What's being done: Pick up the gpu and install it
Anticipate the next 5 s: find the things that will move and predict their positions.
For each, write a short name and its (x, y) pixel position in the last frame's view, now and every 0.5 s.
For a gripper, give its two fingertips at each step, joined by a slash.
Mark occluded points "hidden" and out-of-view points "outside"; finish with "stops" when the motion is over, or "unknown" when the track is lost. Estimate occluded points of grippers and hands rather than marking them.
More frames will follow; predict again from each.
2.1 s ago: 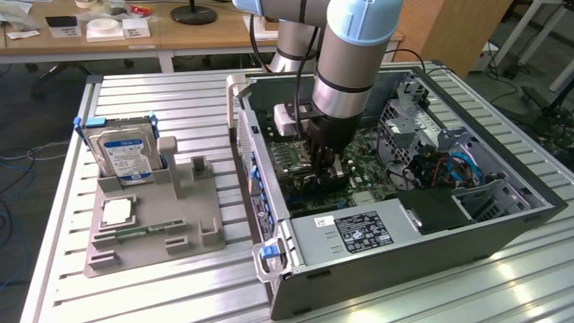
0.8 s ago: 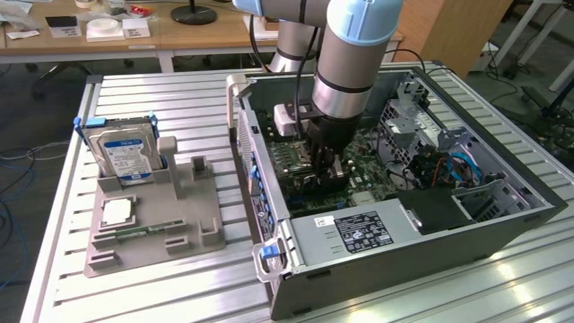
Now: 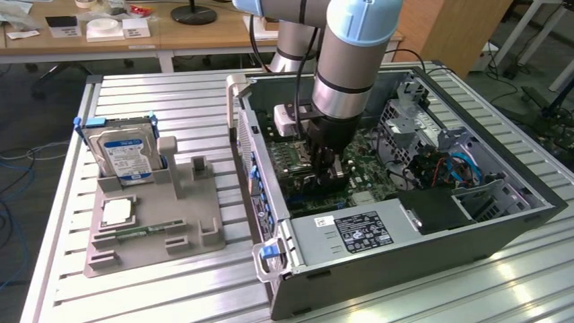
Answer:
black robot gripper: (318, 185)/(317, 180) (319, 187)/(315, 177) (320, 190)/(313, 175) (321, 192)/(311, 172) (321, 191)/(311, 172) (322, 186)/(312, 167) (324, 180)/(313, 161) (326, 174)/(315, 155) (327, 169)/(317, 148) (329, 164)/(319, 144) (330, 163)/(319, 141)

